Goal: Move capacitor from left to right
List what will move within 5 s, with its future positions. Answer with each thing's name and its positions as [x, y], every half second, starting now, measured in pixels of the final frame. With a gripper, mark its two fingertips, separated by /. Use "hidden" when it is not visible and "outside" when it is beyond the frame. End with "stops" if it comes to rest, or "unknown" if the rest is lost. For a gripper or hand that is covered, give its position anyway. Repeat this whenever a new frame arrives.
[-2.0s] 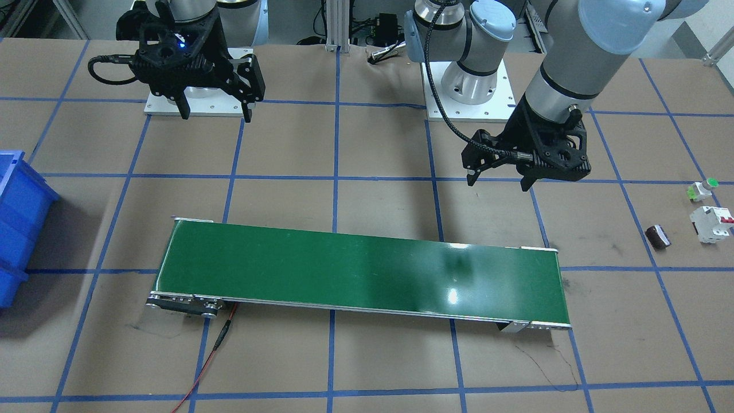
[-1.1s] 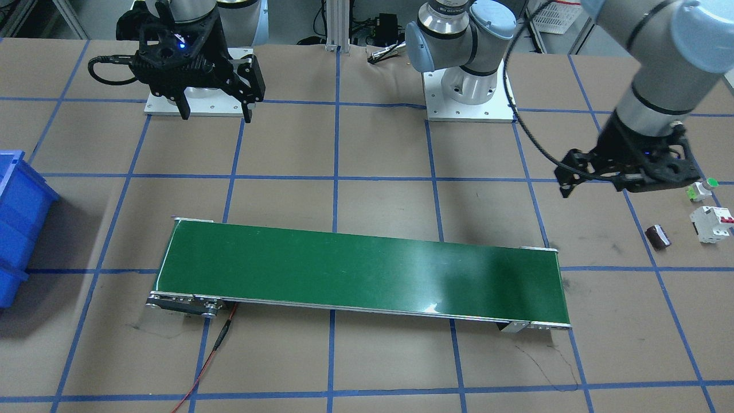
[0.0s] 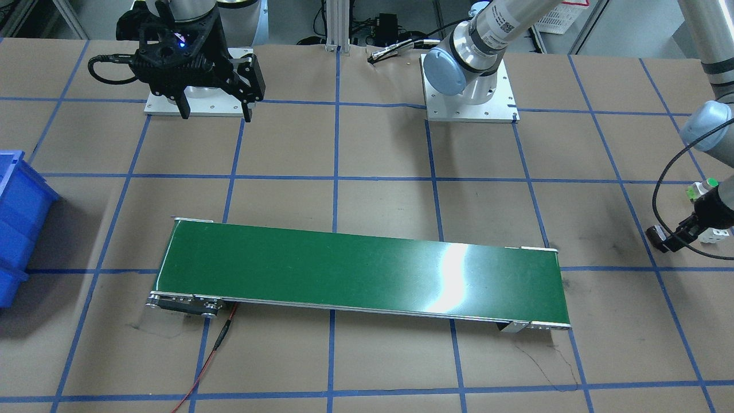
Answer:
small dark cylindrical capacitor: [657, 236] [657, 236] [657, 236] [657, 238] [633, 247] [568, 271] [549, 278] [531, 284] [512, 287] [493, 286] [473, 285]
robot's left gripper: [682, 228]/[662, 249] [665, 234]/[646, 252] [653, 237]/[645, 244] [665, 229]/[655, 236] [618, 253]/[601, 253] [573, 273]/[557, 270] [556, 292]/[541, 289] [551, 283]/[518, 281] [564, 242]/[512, 240] [553, 221]/[504, 217] [553, 217]/[504, 214]
robot's right gripper: [247, 122]/[191, 119] [247, 122]/[191, 119] [250, 130]/[194, 127] [255, 183]/[201, 180] [255, 226]/[204, 225] [240, 233]/[195, 240] [239, 233]/[195, 243] [238, 234]/[194, 244] [240, 235]/[196, 244] [240, 237]/[197, 247] [240, 244]/[197, 254]

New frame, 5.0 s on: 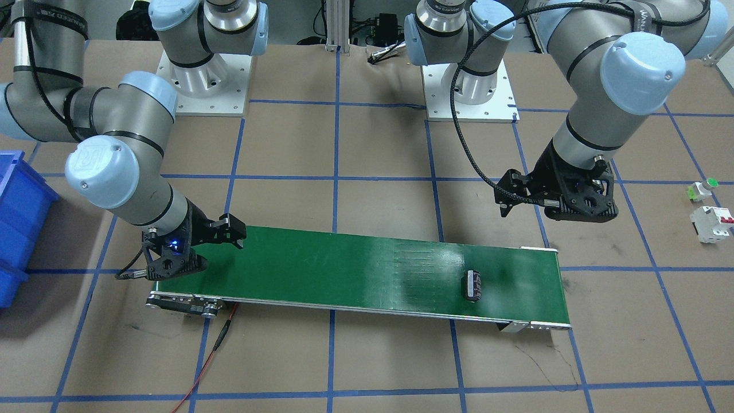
small dark cylindrical capacitor: [473, 285] [452, 283] [431, 281] [411, 279] [391, 278] [370, 276] [349, 274] [329, 273] [308, 271] [288, 269] [267, 268]
robot's right gripper: [240, 244]/[197, 255] [239, 252]/[198, 257] [239, 254]/[198, 259] [239, 254]/[198, 258] [239, 253]/[198, 258] [239, 253]/[198, 258] [238, 253]/[197, 258] [240, 254]/[199, 258] [240, 256]/[202, 258] [243, 257]/[205, 258] [253, 260]/[216, 260]

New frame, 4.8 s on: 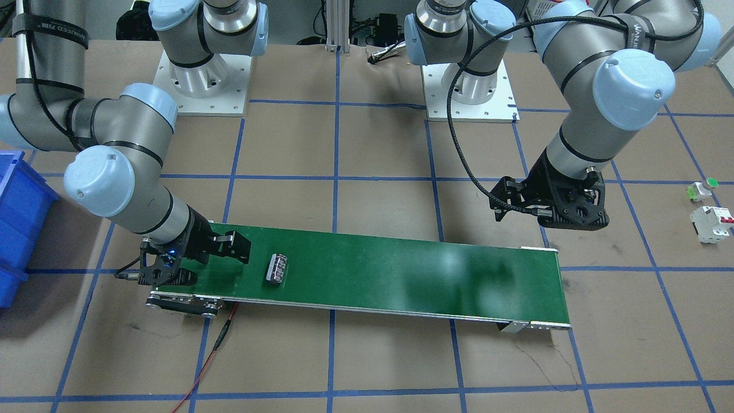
small dark cylindrical capacitor: [276, 268] [255, 268] [227, 268] [198, 267] [171, 266] hidden hidden hidden hidden hidden hidden
robot's right gripper: [248, 259]/[211, 259] [257, 260]/[221, 260] [250, 261]/[217, 261] [223, 259]/[206, 259] [160, 258]/[141, 257] [18, 224]/outside outside outside outside outside [61, 135]/outside

